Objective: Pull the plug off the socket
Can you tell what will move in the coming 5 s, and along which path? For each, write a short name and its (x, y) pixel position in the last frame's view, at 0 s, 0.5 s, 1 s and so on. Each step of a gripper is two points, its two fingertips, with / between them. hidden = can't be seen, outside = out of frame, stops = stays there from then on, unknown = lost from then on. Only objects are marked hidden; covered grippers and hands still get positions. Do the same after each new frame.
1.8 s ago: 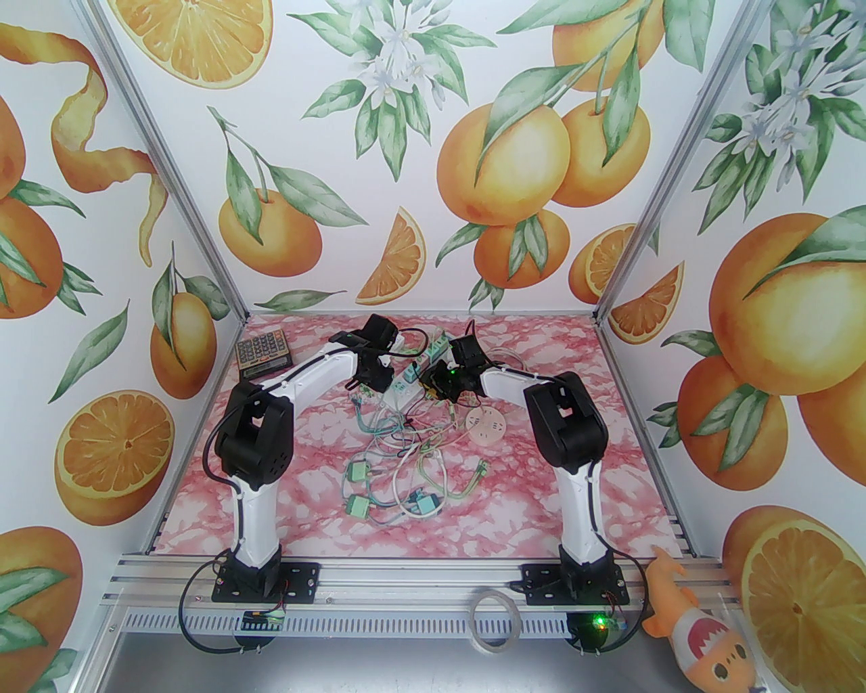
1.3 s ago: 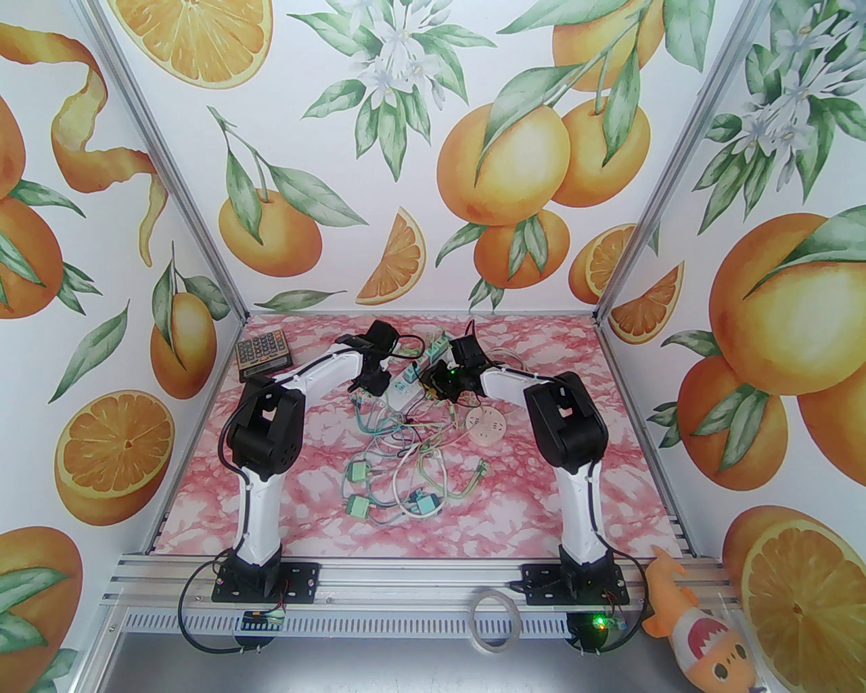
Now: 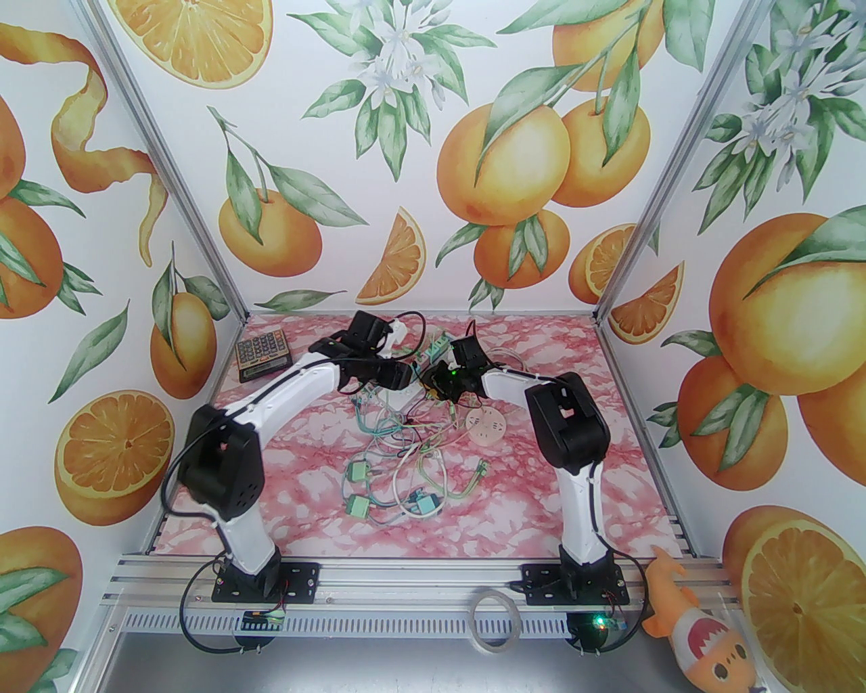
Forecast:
left gripper: (411, 371)/(409, 384) (419, 373)/(415, 386) (421, 373)/(416, 386) (419, 371)/(414, 384) (421, 374)/(414, 387) (421, 377)/(413, 389) (420, 372)/(414, 384) (413, 366)/(408, 381) (384, 359)/(378, 376) (326, 386)/(322, 401) (311, 414)/(299, 426)

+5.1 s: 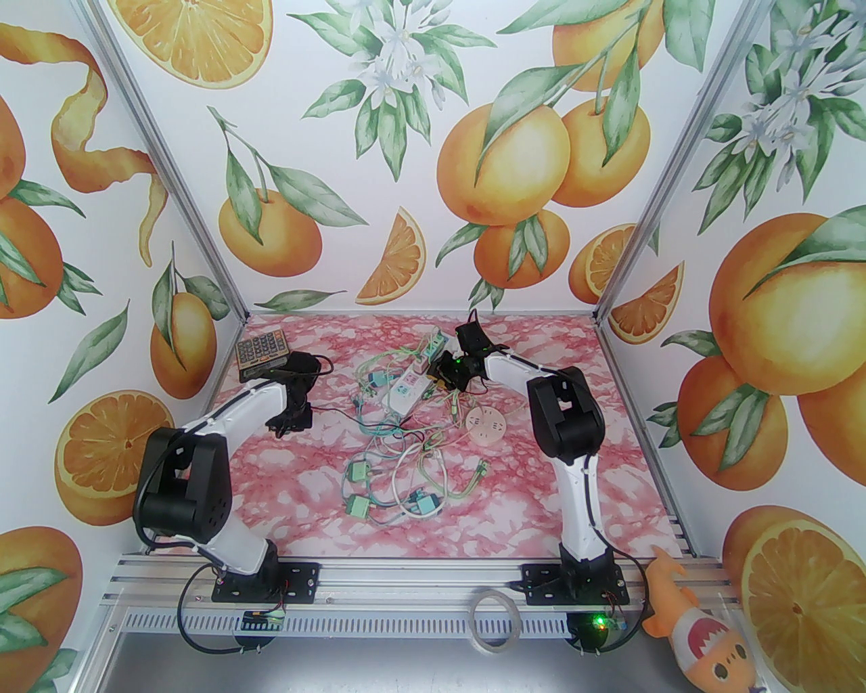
left gripper: (310, 420)/(296, 430) (313, 420)/(300, 433) (323, 410)/(319, 428) (360, 363)/(357, 380) (414, 358)/(410, 374) (430, 362)/(425, 377) (432, 361)/(425, 374) (430, 363)/(423, 377) (427, 367)/(422, 380) (426, 368)/(421, 382) (429, 374)/(422, 386)
right gripper: (432, 365)/(440, 380) (432, 365)/(440, 380) (432, 365)/(440, 380) (433, 368)/(441, 383) (444, 360)/(452, 375) (454, 353)/(461, 368) (454, 350)/(461, 365) (447, 353)/(455, 367) (440, 357)/(448, 371) stops

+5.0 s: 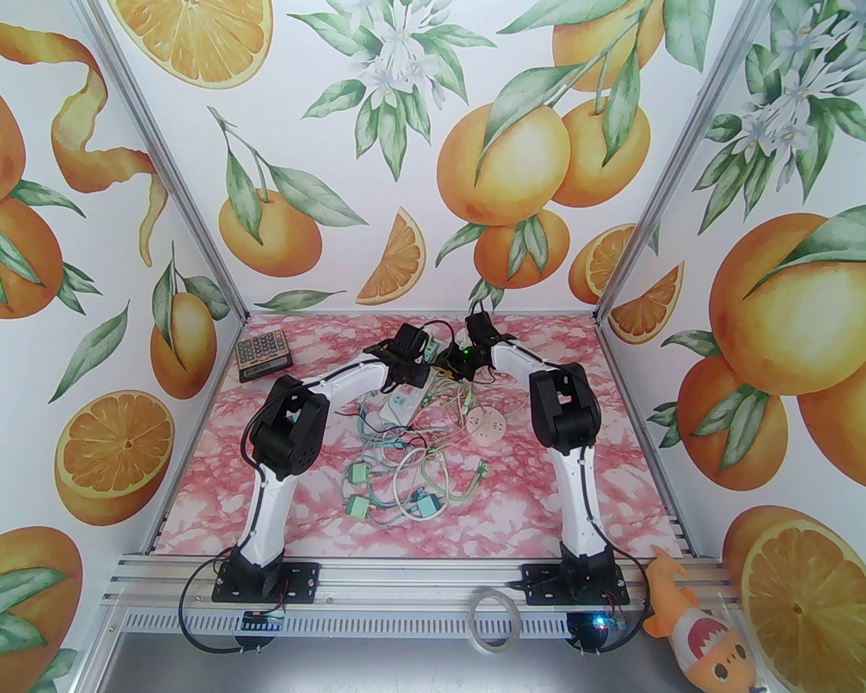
left gripper: (429, 374)/(422, 386) (425, 367)/(419, 380) (430, 375)/(424, 388) (418, 364)/(412, 378) (402, 349)/(396, 364) (324, 354)/(322, 370) (304, 365)/(304, 381) (308, 368)/(303, 385) (333, 359)/(329, 375) (385, 347)/(385, 362) (429, 357)/(425, 374)

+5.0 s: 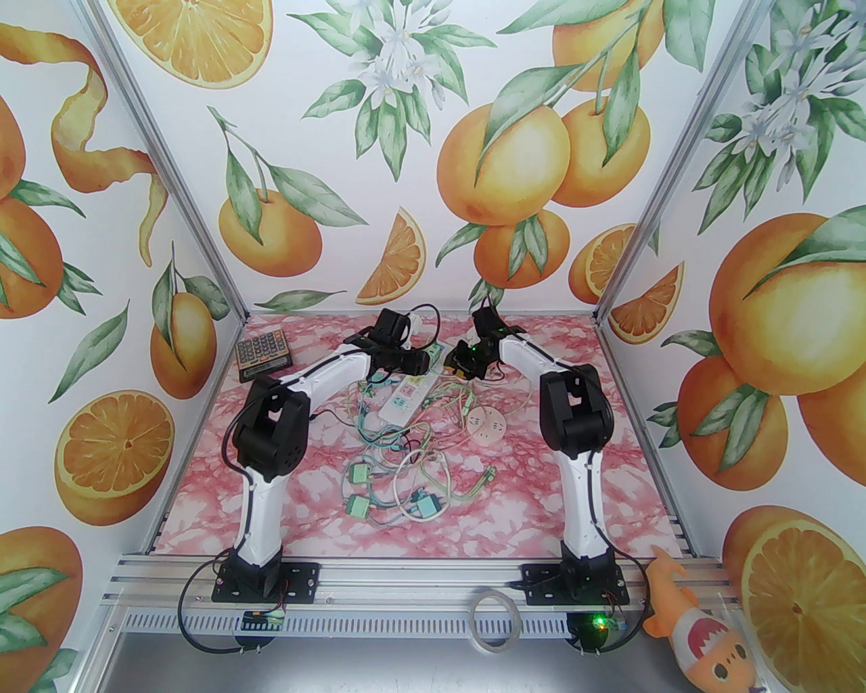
left gripper: (429, 357)/(425, 374) (430, 361)/(425, 376) (435, 367)/(429, 381) (434, 363)/(429, 378) (419, 351)/(415, 368) (403, 349)/(402, 365) (408, 353)/(407, 369) stops
right gripper: (447, 357)/(455, 371) (447, 357)/(456, 371) (448, 358)/(456, 371) (446, 359)/(454, 373) (435, 356)/(442, 371) (425, 359)/(426, 374) (431, 365)/(432, 381) (431, 366)/(432, 382) (426, 361)/(429, 378) (422, 357)/(425, 374) (435, 330)/(437, 345)

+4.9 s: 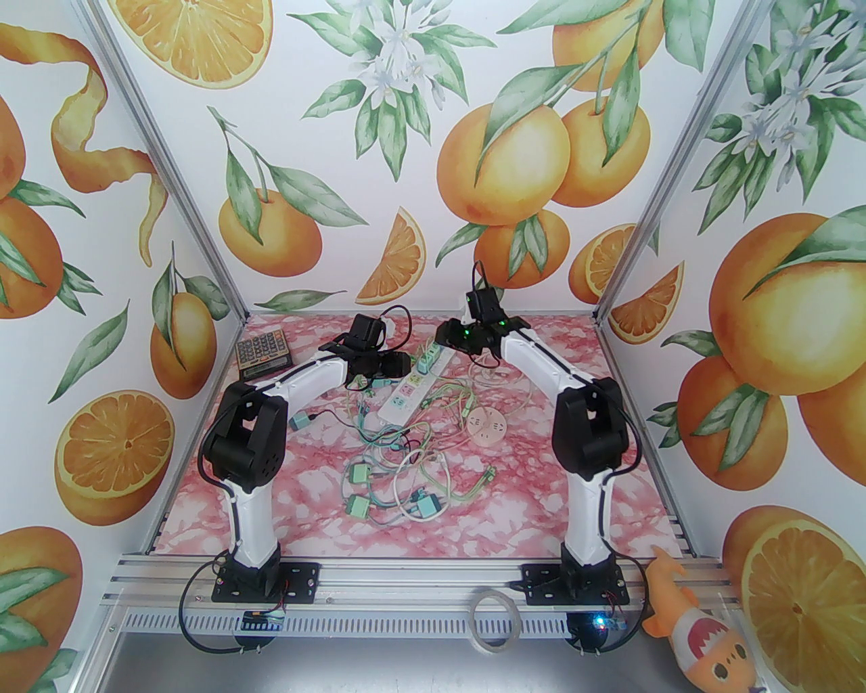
left gripper: (410, 357)/(409, 374) (411, 359)/(409, 375) (427, 363)/(422, 380) (435, 362)/(430, 378) (435, 360)/(430, 375) (433, 361)/(428, 376) stops
right gripper: (438, 329)/(440, 344) (422, 333)/(424, 348) (431, 340)/(432, 355) (436, 341)/(437, 356) (439, 341)/(439, 355) (439, 345)/(441, 360) (437, 351)/(442, 365) (436, 357)/(444, 371) stops

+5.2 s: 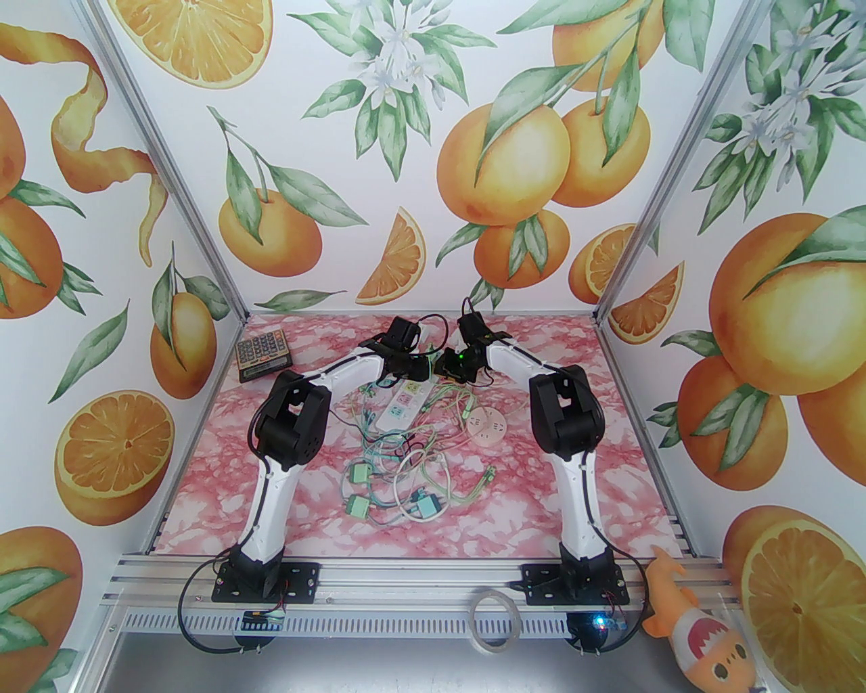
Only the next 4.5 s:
left gripper: (429, 364)/(425, 379) (432, 361)/(427, 377) (423, 357)/(418, 373) (365, 349)/(363, 365) (303, 361)/(303, 378) (327, 355)/(327, 372) (352, 349)/(351, 367) (376, 342)/(375, 361) (407, 355)/(403, 373) (438, 368)/(431, 384)
right gripper: (436, 361)/(444, 375) (436, 361)/(444, 375) (436, 361)/(444, 375) (436, 361)/(444, 375) (436, 361)/(444, 375) (438, 357)/(443, 371) (440, 353)/(443, 368) (442, 349)/(442, 364) (449, 346)/(447, 361) (455, 342)/(452, 357)

